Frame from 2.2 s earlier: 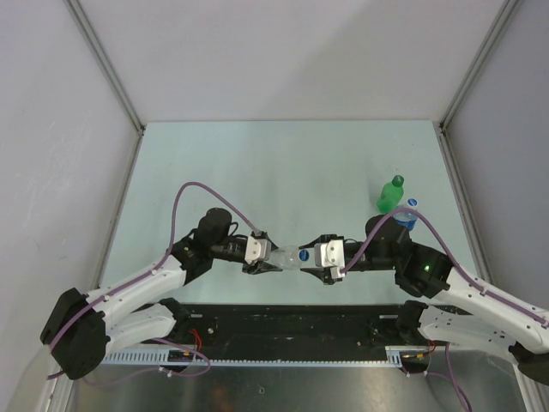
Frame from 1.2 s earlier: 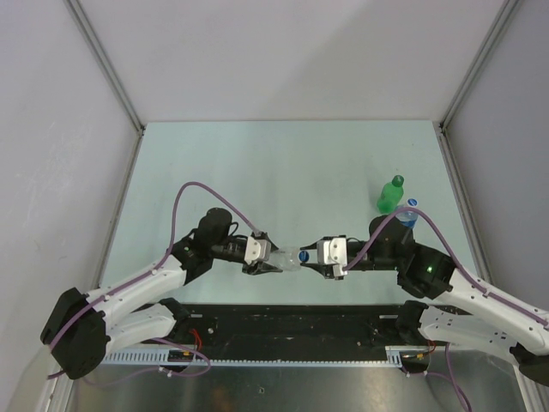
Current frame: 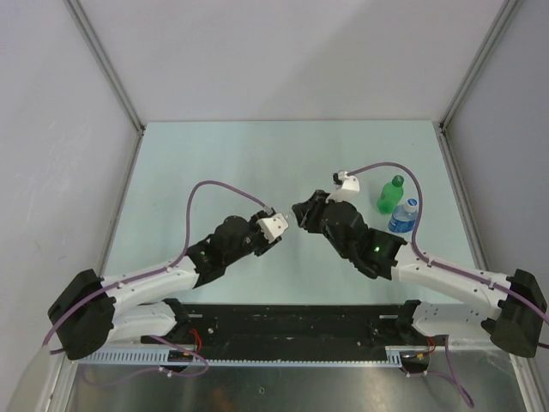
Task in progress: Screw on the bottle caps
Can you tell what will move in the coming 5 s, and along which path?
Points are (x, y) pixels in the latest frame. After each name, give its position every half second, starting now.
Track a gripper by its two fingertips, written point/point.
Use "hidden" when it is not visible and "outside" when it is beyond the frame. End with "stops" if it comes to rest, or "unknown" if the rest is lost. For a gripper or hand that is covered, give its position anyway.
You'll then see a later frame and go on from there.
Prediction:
clear plastic bottle: (280, 223) (284, 222) (287, 239) (289, 256) (289, 257) (289, 258) (282, 241) (281, 224) (282, 224) (284, 232) (287, 262)
blue bottle cap: hidden (303, 205) (307, 229) (310, 252) (310, 254) (311, 256) (302, 232) hidden hidden (303, 221) (309, 260)
robot's left gripper: (272, 222)/(279, 234) (281, 216)/(289, 228) (284, 241)/(287, 255) (284, 252)/(285, 266) (284, 254)/(285, 269) (284, 255)/(284, 269) (275, 237)/(280, 250) (270, 224)/(279, 234) (273, 217)/(283, 227) (280, 227)/(287, 240) (285, 255)/(286, 270)
robot's right gripper: (295, 207)/(303, 208) (297, 211)/(324, 194) (315, 266)/(319, 228) (315, 274)/(309, 245) (311, 270)/(306, 247) (308, 262)/(306, 251) (297, 237)/(300, 227) (296, 211)/(304, 210) (286, 209)/(305, 205) (301, 247)/(313, 211) (316, 285)/(310, 250)

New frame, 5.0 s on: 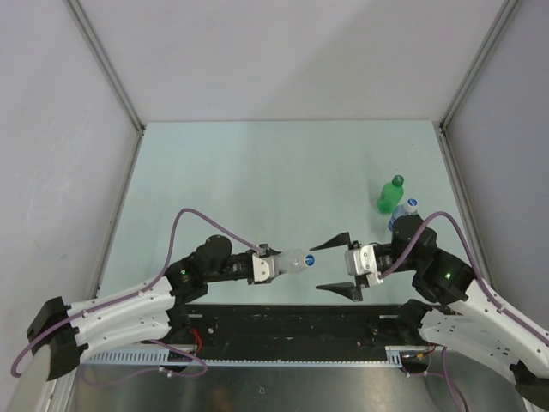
clear plastic bottle: (287, 262) (287, 265) (287, 263) (274, 225) (280, 211) (276, 221) (284, 245) (288, 259) (287, 258) (281, 238) (287, 215)
blue bottle cap: (309, 260) (310, 263) (309, 261) (295, 212) hidden (293, 209) (305, 237) (311, 255) (310, 254) (303, 228) hidden
robot's left gripper: (285, 255)/(286, 270) (285, 258)/(286, 273) (285, 257)/(286, 272) (267, 219)/(275, 231) (268, 208)/(277, 218) (267, 218)/(276, 228) (280, 242)/(286, 256) (284, 255)/(287, 269) (284, 256)/(287, 270) (277, 238)/(283, 252) (273, 217)/(282, 227)
robot's right gripper: (316, 285)/(310, 250) (309, 280)/(304, 255) (306, 269)/(303, 257) (288, 214)/(295, 208) (297, 191)/(304, 195) (294, 206)/(317, 187) (314, 274)/(311, 238) (309, 276)/(304, 247) (306, 265)/(304, 250) (297, 234)/(299, 227) (305, 195)/(311, 198)

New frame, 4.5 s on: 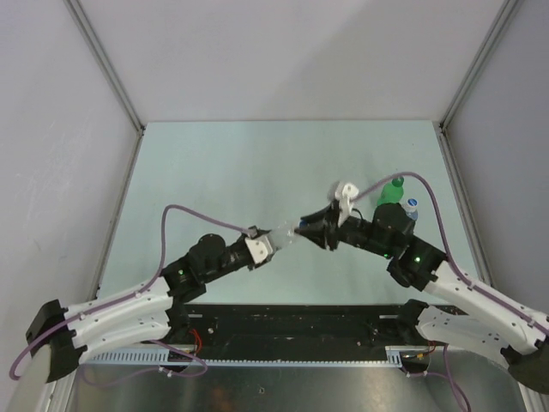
clear plastic bottle: (280, 236) (288, 213) (288, 225) (289, 243) (289, 260) (286, 250) (283, 240) hidden hidden hidden hidden
blue bottle cap: (303, 226) hidden hidden (312, 233) (314, 257) hidden hidden hidden hidden hidden hidden
robot's left gripper: (276, 233)/(282, 246) (273, 217)/(282, 227) (276, 224)/(284, 235) (282, 243)/(287, 257) (282, 258)/(285, 273) (282, 260)/(284, 275) (272, 241)/(278, 254) (274, 223)/(283, 234) (272, 215)/(291, 237) (252, 207)/(280, 221) (221, 211)/(249, 210)
robot's right gripper: (296, 227)/(300, 220) (306, 194)/(311, 198) (289, 195)/(312, 192) (309, 262)/(313, 223) (315, 280)/(310, 248) (311, 266)/(309, 254) (294, 237)/(298, 228) (292, 206)/(309, 202) (292, 199)/(301, 197) (338, 182)/(348, 181) (372, 190)/(383, 191)

